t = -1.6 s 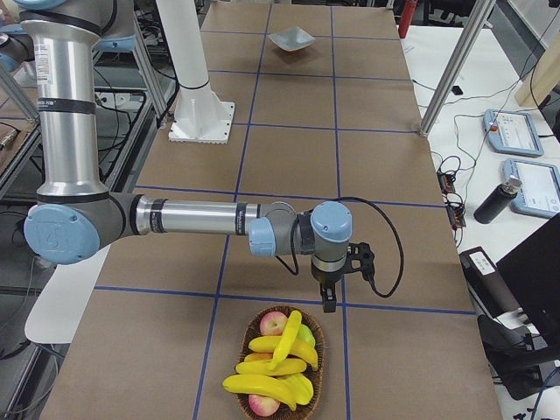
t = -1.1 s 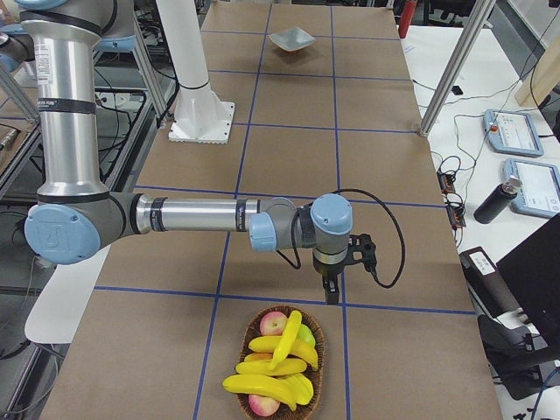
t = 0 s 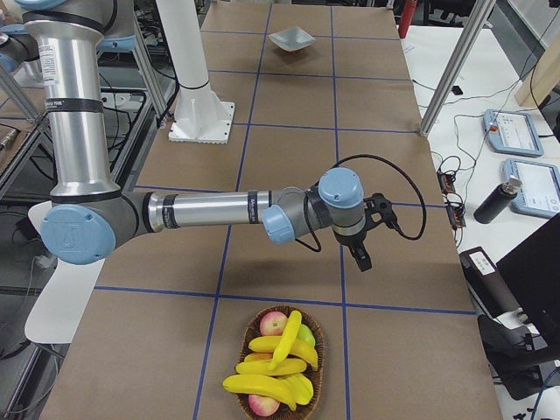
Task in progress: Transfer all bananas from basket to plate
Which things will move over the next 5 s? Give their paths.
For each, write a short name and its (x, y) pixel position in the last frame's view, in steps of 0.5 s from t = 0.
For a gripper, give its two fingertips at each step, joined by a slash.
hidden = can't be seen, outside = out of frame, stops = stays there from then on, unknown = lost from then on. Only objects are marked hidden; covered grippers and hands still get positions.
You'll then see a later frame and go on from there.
small yellow banana: (287, 339) (287, 339) (287, 339) (287, 339) (287, 339) (287, 339) (288, 342) (289, 344) (303, 332) (319, 319) (333, 298)
robot's right gripper: (346, 238)/(361, 265) (321, 261)/(335, 290) (305, 282)/(318, 312) (319, 274)/(331, 304) (316, 284)/(329, 314) (295, 307)/(313, 332) (283, 325)/(304, 344) (280, 333)/(295, 346) (286, 332)/(298, 341) (303, 324)/(315, 334) (338, 296)/(350, 306)

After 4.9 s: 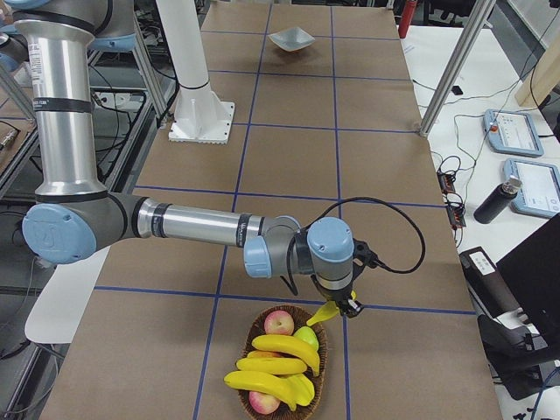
small yellow banana: (332, 309) (341, 244) (350, 180) (351, 133) (343, 102) (336, 70) (332, 59) (328, 52) (327, 50) stops
robot's left gripper: outside outside outside/(336, 3) (347, 10)/(344, 11) (341, 26)/(343, 23) (335, 33)/(344, 28) (331, 44)/(345, 37) (331, 51)/(346, 41) (333, 51)/(346, 43) (337, 51)/(343, 46) (337, 50)/(343, 46)
robot's right gripper: (331, 302)/(343, 312) (359, 255)/(368, 265) (356, 180)/(362, 190) (351, 124)/(356, 132) (341, 85)/(345, 93) (333, 67)/(337, 74) (326, 57)/(330, 65) (323, 53)/(327, 61) (321, 50)/(325, 58) (321, 48)/(325, 56) (321, 43)/(329, 62)

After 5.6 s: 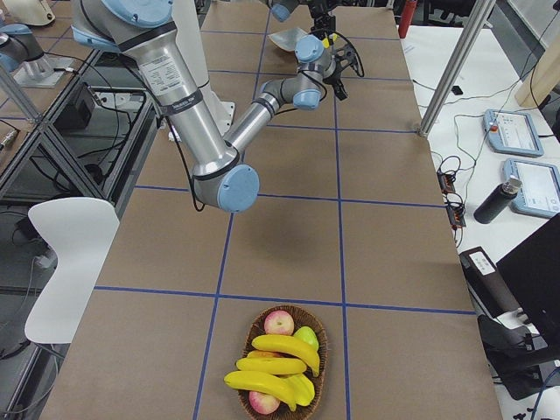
small yellow banana: (323, 43) (312, 38) (302, 33) (299, 36) (297, 40) stops
robot's left gripper: (327, 49)/(332, 46) (316, 46)/(319, 46) (306, 35)/(307, 37) (304, 36)/(303, 38) (305, 35)/(304, 40) (309, 29)/(308, 35) (311, 27)/(310, 32) stops
robot's right gripper: (338, 75)/(345, 95) (347, 108)/(355, 127) (350, 132)/(361, 152) (346, 165)/(359, 185) (344, 186)/(359, 206) (338, 206)/(354, 227) (320, 259)/(337, 284) (307, 323)/(316, 359) (278, 366)/(281, 405) (270, 374)/(268, 411) (272, 375)/(268, 411)

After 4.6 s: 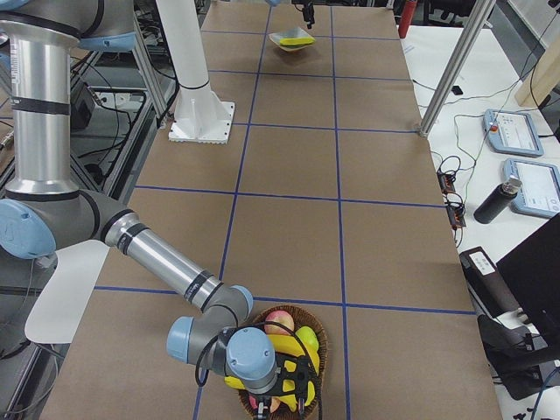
large yellow banana: (262, 384) (261, 383) (261, 383) (261, 383) (261, 385) (261, 387) (267, 387) (294, 368) (331, 312) (345, 229) (350, 164)
robot's left gripper: (314, 27)/(310, 31) (314, 27)/(311, 31) (314, 27)/(311, 31) (315, 27)/(311, 31) (315, 27)/(312, 31) (316, 27)/(312, 31) (315, 27)/(312, 32) (316, 27)/(312, 32) (322, 28)/(318, 32) (333, 29)/(329, 30) (333, 38)/(330, 36)
robot's right gripper: (270, 375)/(267, 411) (271, 376)/(266, 412) (271, 376)/(266, 411) (276, 370)/(271, 404) (273, 374)/(268, 405) (269, 382)/(267, 399) (278, 378)/(276, 395) (302, 370)/(301, 388) (343, 294)/(343, 310) (354, 205)/(353, 218) (363, 140)/(361, 151)

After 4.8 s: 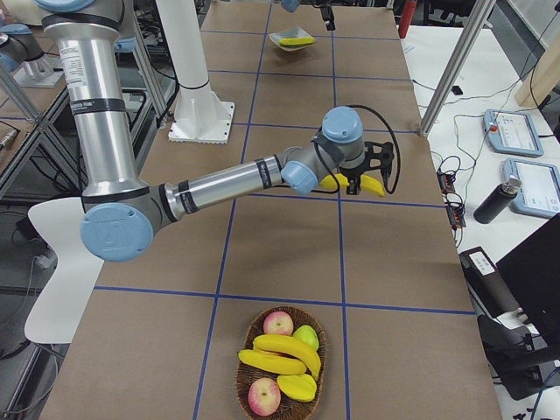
large yellow banana: (353, 183) (345, 141) (337, 100) (329, 68) (318, 62) (308, 56) (307, 55) (306, 52) (304, 48) (302, 45) (301, 33)
robot's left gripper: (334, 34)/(330, 33) (333, 39)/(329, 35) (320, 43)/(315, 37) (302, 55)/(294, 47) (297, 58)/(288, 49) (296, 59)/(288, 50) (289, 62)/(281, 54) (284, 63)/(281, 60) (285, 65)/(282, 61) (286, 58)/(284, 56) (289, 43)/(287, 43)
robot's right gripper: (361, 166)/(359, 178) (358, 111)/(356, 122) (341, 79)/(340, 89) (327, 62)/(326, 72) (313, 56)/(313, 66) (308, 52)/(308, 62) (308, 50)/(308, 60) (309, 49)/(309, 59) (318, 43)/(317, 66) (337, 74)/(335, 97) (348, 109)/(347, 131)

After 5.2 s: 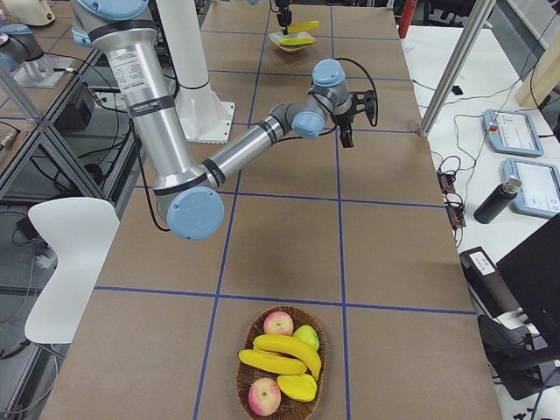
large yellow banana: (301, 27) (299, 31) (297, 35) stops
robot's left gripper: (289, 37)/(286, 38) (291, 29)/(288, 32) (290, 30)/(287, 32) (292, 26)/(284, 32) (295, 27)/(287, 31) (298, 27)/(289, 31) (299, 27)/(290, 31) (301, 28)/(292, 31) stops
robot's right gripper: (350, 123)/(350, 145) (347, 169)/(352, 193) (341, 193)/(348, 218) (341, 198)/(348, 223) (337, 216)/(345, 243) (321, 268)/(330, 298) (313, 307)/(322, 338) (310, 313)/(317, 344) (302, 332)/(309, 360) (298, 339)/(304, 364) (299, 337)/(305, 363)

